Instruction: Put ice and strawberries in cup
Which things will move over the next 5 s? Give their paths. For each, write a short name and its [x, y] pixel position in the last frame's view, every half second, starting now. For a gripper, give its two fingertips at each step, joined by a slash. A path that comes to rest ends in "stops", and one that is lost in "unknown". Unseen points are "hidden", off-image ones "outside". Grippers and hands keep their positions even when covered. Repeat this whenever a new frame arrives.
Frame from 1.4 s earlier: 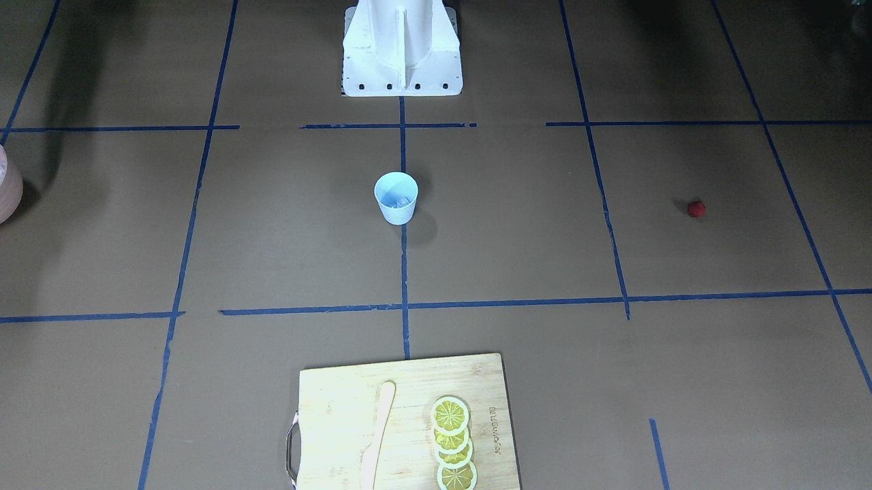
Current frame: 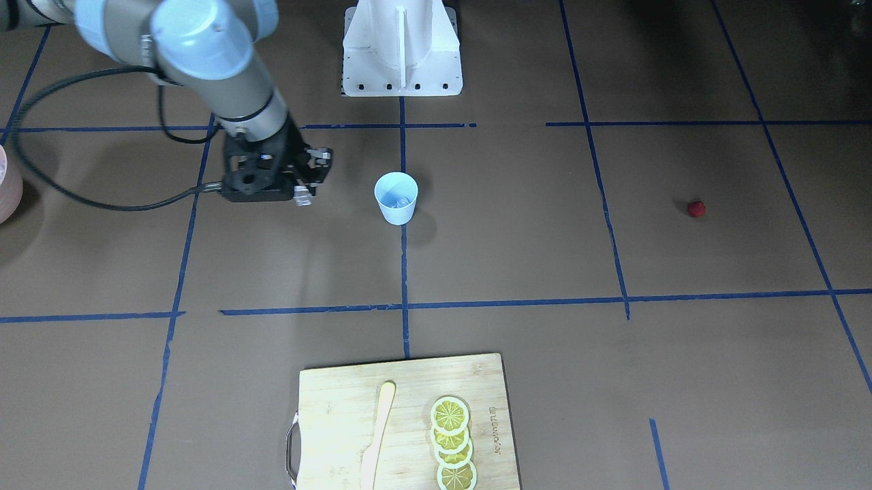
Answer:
clear ice cube: [302, 197] [337, 193] [372, 190] [399, 189] [398, 201] stops
robot's left gripper: outside outside outside outside outside outside outside/[835, 129] [811, 138]/[762, 146] [762, 159]/[716, 168] [740, 189]/[698, 197] [726, 204]/[683, 212]
robot's right gripper: [306, 189]/[293, 190] [381, 186]/[369, 186] [397, 179]/[385, 178] [404, 175]/[392, 175] [411, 176]/[385, 175] [413, 169]/[363, 168] [329, 161]/[275, 161] [266, 165]/[208, 170] [231, 165]/[171, 170] stops

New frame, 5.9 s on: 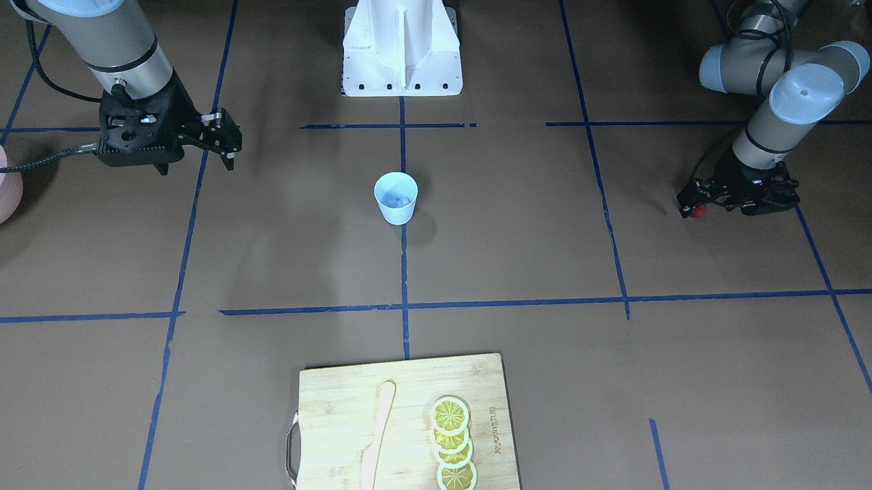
robot's left gripper: [723, 212]/[682, 219] [719, 214]/[682, 220] [709, 215]/[679, 219] [703, 214]/[675, 217] [696, 209]/[674, 211] [693, 207]/[677, 209] [694, 207]/[676, 209] [698, 209]/[680, 211] stops

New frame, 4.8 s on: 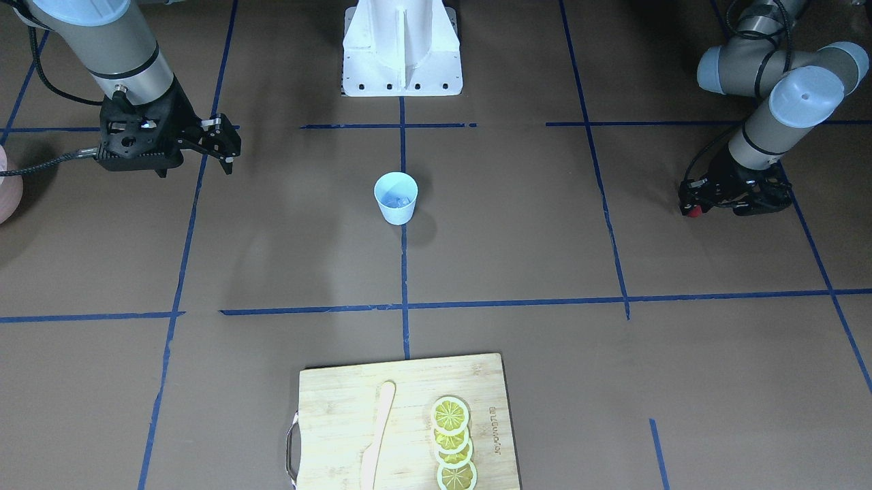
red strawberry: [694, 210] [699, 211] [705, 212] [704, 208] [667, 186] [562, 178] [463, 171] [426, 176] [405, 184] [391, 190] [394, 192]
robot's left gripper: [699, 214]/[681, 216] [700, 215]/[683, 217] [705, 216]/[692, 218] [714, 203]/[701, 206] [668, 189]/[653, 193] [554, 174]/[539, 177] [473, 179]/[458, 182] [420, 183]/[404, 186] [396, 199]/[380, 202] stops
robot's right gripper: [227, 168]/[167, 172] [226, 169]/[167, 172] [226, 169]/[167, 172] [226, 167]/[167, 171] [195, 172]/[133, 176] [130, 178]/[64, 183] [114, 179]/[47, 184] stops

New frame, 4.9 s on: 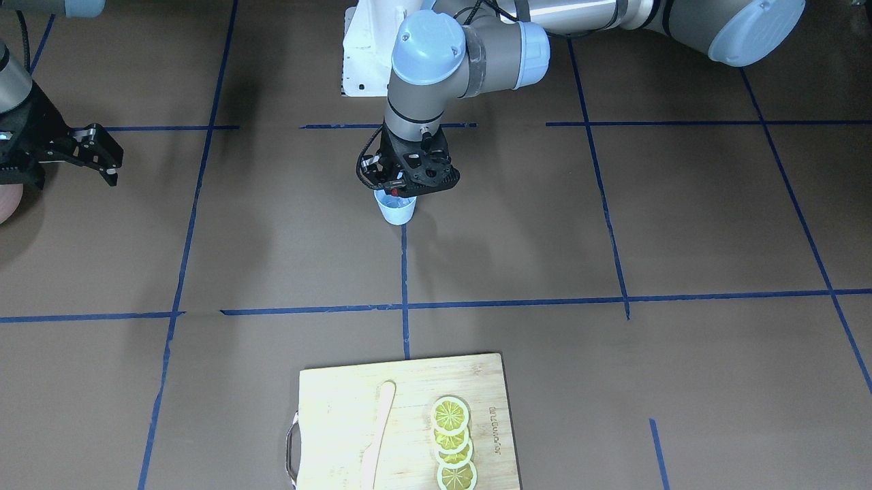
robot's left gripper: [396, 197]/[380, 200] [401, 194]/[377, 199] [424, 179]/[374, 189] [524, 183]/[471, 189] [657, 199]/[598, 200] [790, 189]/[731, 188] outside/[822, 158] outside outside outside outside
robot's right gripper: [113, 180]/[46, 185] [113, 180]/[46, 184] [105, 183]/[36, 187] [55, 197]/outside outside outside outside outside outside outside outside

